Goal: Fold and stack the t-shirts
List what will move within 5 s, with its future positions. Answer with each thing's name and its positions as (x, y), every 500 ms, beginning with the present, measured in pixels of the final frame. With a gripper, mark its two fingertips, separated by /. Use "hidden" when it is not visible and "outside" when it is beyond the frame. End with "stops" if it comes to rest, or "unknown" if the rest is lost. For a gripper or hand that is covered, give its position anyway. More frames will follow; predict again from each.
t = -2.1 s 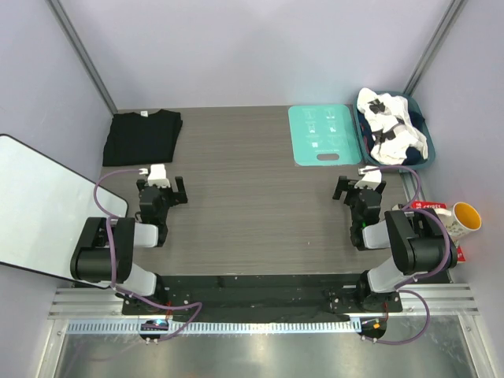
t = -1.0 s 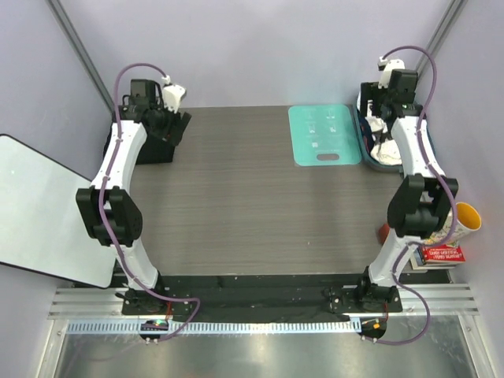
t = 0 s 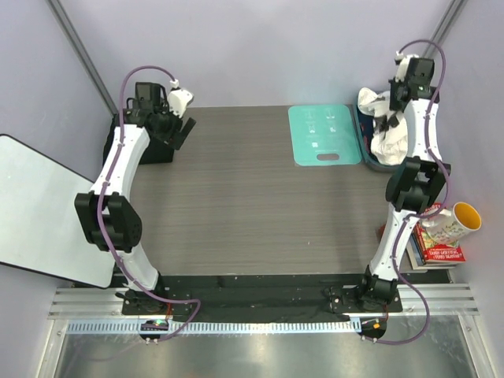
white printed t-shirt: (391, 126) (344, 106) (298, 167) (290, 185) (290, 185) (290, 185) (290, 180) (290, 167) (279, 153) (277, 150) (272, 166)
robot's left gripper: (162, 127)/(184, 142) (171, 116)/(192, 133) (188, 117)/(206, 139) (224, 178)/(224, 201) (227, 180)/(227, 189) (233, 182)/(233, 191) (238, 185)/(238, 185) (224, 164)/(224, 164) (200, 127)/(200, 127) (177, 127)/(177, 127) (157, 132)/(157, 132)
robot's right gripper: (394, 104)/(394, 104) (378, 28)/(378, 28) (330, 132)/(351, 109) (328, 210)/(333, 187) (323, 220)/(326, 199) (322, 219)/(325, 199) (323, 216)/(324, 209) (333, 175)/(334, 174) (355, 133)/(355, 133) (359, 130)/(359, 130) (355, 135)/(355, 135)

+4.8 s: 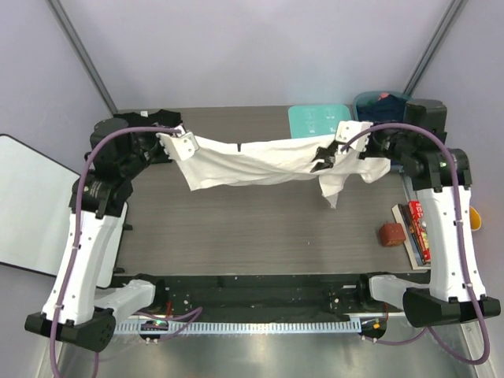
white printed t-shirt: (280, 161) (259, 174) (248, 181) stops
robot's left gripper: (162, 127)/(162, 127) (168, 156)/(168, 156) (155, 131)/(167, 150) (174, 164)/(180, 182) (177, 172)/(182, 190) (176, 172)/(182, 189) (179, 175)/(185, 193) (182, 185)/(186, 202) (178, 182)/(182, 198) stops
robot's right gripper: (360, 131)/(360, 131) (332, 163)/(332, 160) (333, 147)/(341, 125) (300, 193)/(299, 175) (277, 187)/(277, 172) (273, 189)/(273, 175) (275, 183)/(275, 182) (276, 181)/(276, 181) stops

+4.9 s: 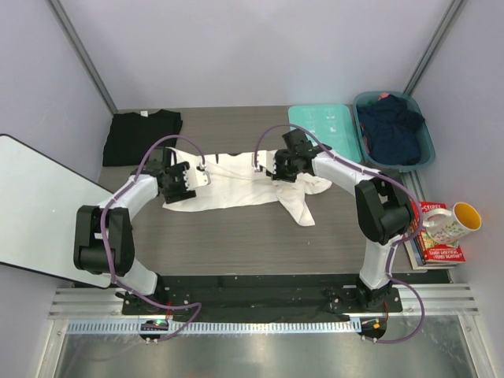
white printed t-shirt: (248, 181) (248, 181) (248, 181) (248, 181) (247, 182) (245, 174) (250, 154) (263, 132) (273, 137) (273, 154) (263, 82)
robot's left gripper: (175, 179)/(179, 196) (176, 184)/(179, 200) (178, 186)/(180, 200) (179, 187)/(179, 189) (179, 171)/(179, 171) (175, 146)/(175, 146) (156, 92)/(156, 92) (139, 86)/(139, 86) (92, 48)/(92, 48) (155, 69)/(155, 69) outside
robot's right gripper: (276, 178)/(276, 178) (275, 178)/(275, 178) (276, 178)/(276, 178) (275, 178)/(275, 178) (277, 176)/(277, 176) (298, 129)/(298, 129) (349, 64)/(349, 64) (393, 65)/(393, 65) (502, 12)/(502, 12) (397, 20)/(397, 20) outside

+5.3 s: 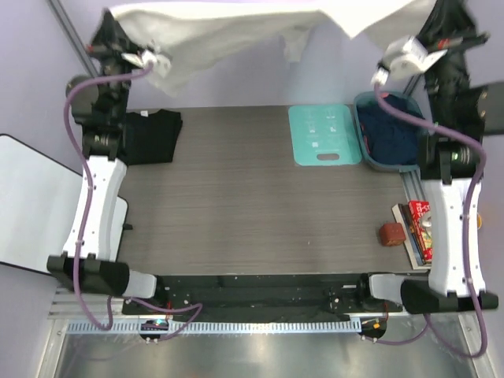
white printed t-shirt: (256, 22) (262, 175) (265, 203) (265, 203) (265, 201) (265, 199) stops
robot's left gripper: (112, 13)/(112, 13) (180, 204)/(180, 204) (177, 211)/(177, 211) (175, 224)/(175, 224) (171, 230)/(171, 230) (169, 230)/(169, 230) (170, 216)/(170, 216) (169, 214)/(169, 214) (164, 199)/(163, 210) (165, 186)/(165, 186) (171, 167)/(171, 167)
robot's right gripper: outside (352, 199)/(352, 199) (353, 232)/(353, 232) (352, 229)/(352, 229) (347, 209)/(347, 209) (344, 197)/(344, 197) (342, 192)/(342, 192) (340, 184)/(340, 184) (338, 186)/(340, 172) (340, 170)/(340, 170) (328, 153)/(328, 153)

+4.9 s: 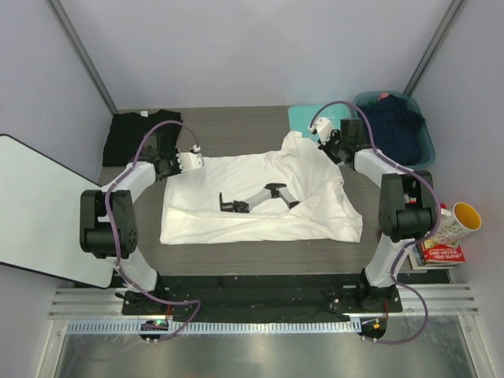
robot's left gripper: (170, 167)/(170, 167) (175, 168)/(175, 168) (172, 164)/(172, 164) (170, 162)/(170, 162) (168, 126)/(172, 138) (178, 202)/(176, 212) (182, 197)/(180, 206) (183, 196)/(182, 204) (184, 194)/(182, 202) (184, 193)/(183, 200) (183, 196)/(183, 196)
robot's right gripper: (329, 152)/(329, 152) (324, 162)/(324, 162) (328, 159)/(328, 159) (341, 157)/(341, 157) (343, 140)/(350, 133) (324, 188)/(325, 178) (315, 195)/(315, 184) (312, 218)/(310, 205) (308, 216)/(307, 204) (308, 210)/(308, 210) (305, 197)/(305, 197)

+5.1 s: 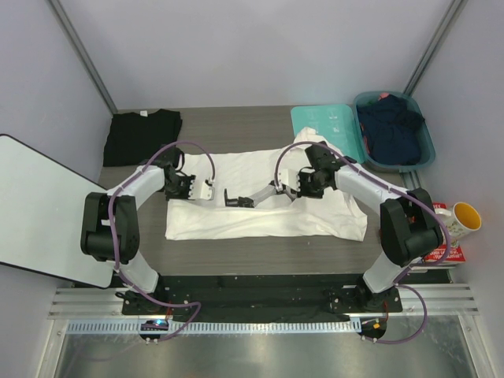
robot's left gripper: (183, 196)/(183, 196) (182, 196)/(181, 200) (181, 188)/(180, 191) (179, 199)/(178, 202) (179, 205)/(179, 205) (180, 201)/(178, 207) (180, 200)/(179, 204) (180, 203)/(180, 203) (177, 197)/(177, 197) (173, 201)/(173, 201) (174, 197)/(173, 201)
robot's right gripper: (304, 195)/(304, 195) (303, 191)/(303, 191) (303, 191)/(303, 191) (303, 191)/(303, 191) (303, 192)/(303, 192) (303, 192)/(303, 192) (303, 191)/(303, 191) (303, 191)/(303, 191) (302, 186)/(302, 186) (299, 177)/(299, 177) (296, 176)/(296, 172)

